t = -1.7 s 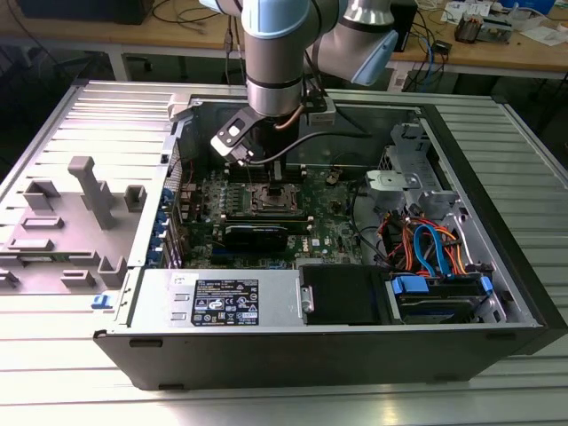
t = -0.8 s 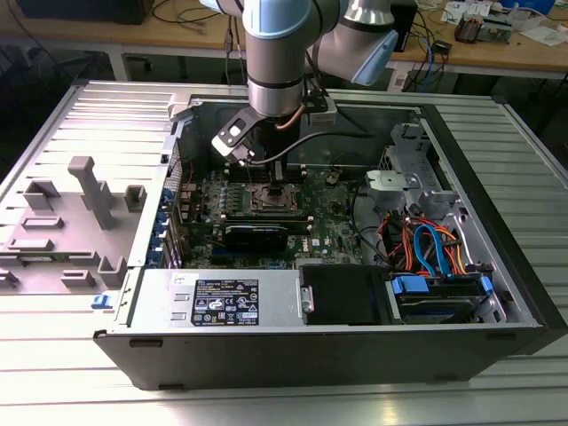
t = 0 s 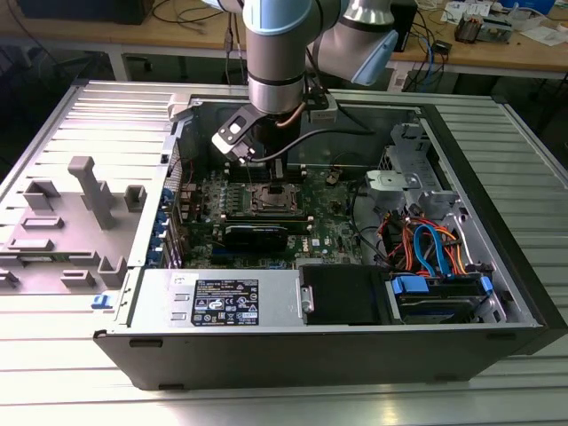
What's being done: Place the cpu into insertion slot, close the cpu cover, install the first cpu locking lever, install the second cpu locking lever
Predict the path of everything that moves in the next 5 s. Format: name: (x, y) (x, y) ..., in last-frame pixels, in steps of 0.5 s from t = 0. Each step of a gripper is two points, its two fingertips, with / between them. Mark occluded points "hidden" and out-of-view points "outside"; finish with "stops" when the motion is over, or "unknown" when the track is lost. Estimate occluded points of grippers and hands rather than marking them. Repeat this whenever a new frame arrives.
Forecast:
gripper: (276, 192)/(276, 192) (276, 192)/(276, 191) (276, 191)/(276, 190) (276, 189)/(276, 189) (276, 185)/(276, 185) (275, 184)/(275, 184) (275, 182)/(275, 181) (275, 171)/(275, 171) stops

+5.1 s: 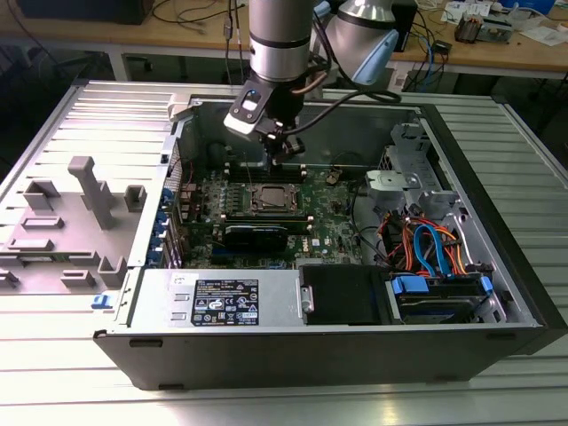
gripper: (275, 171)/(274, 171) (275, 171)/(274, 171) (275, 171)/(274, 171) (275, 171)/(274, 171) (274, 171)/(274, 171) (274, 171)/(274, 171) (270, 171)/(270, 171) (268, 171)/(268, 171) (268, 171)/(268, 171) (268, 171)/(267, 171) (263, 171)/(263, 171)

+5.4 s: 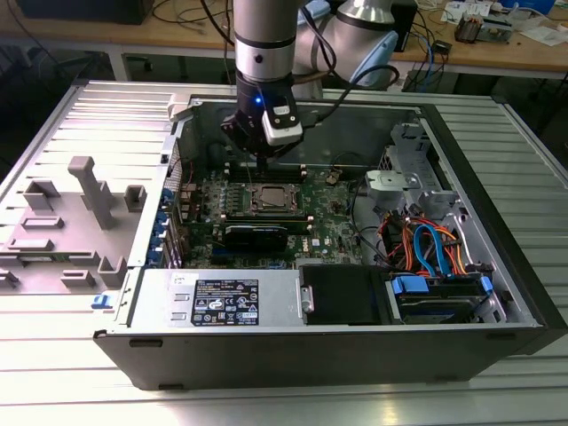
gripper: (263, 171)/(263, 171) (262, 171)/(262, 171) (255, 171)/(255, 171) (248, 171)/(248, 171) (241, 170)/(241, 170) (240, 170)/(240, 170) (240, 169)/(240, 169) (240, 167)/(240, 167) (240, 166)/(240, 166) stops

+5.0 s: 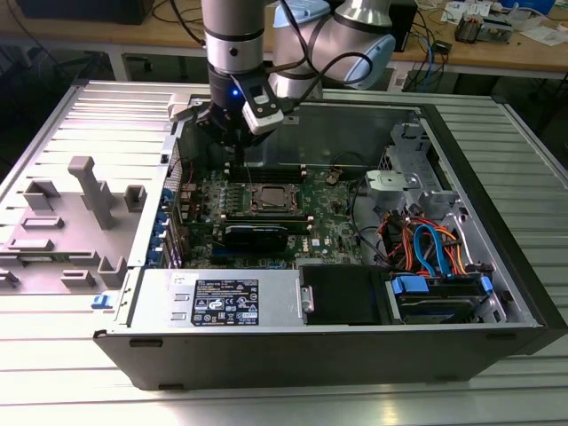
thin metal CPU locking lever: (249, 175) (249, 175) (251, 174) (258, 175) (267, 176) stops
gripper: (240, 162)/(240, 162) (243, 162)/(242, 162) (246, 162)/(246, 162) (249, 163)/(249, 163) (252, 164)/(252, 164) (253, 165)/(252, 165) (253, 165)/(252, 165) (253, 166)/(253, 166) stops

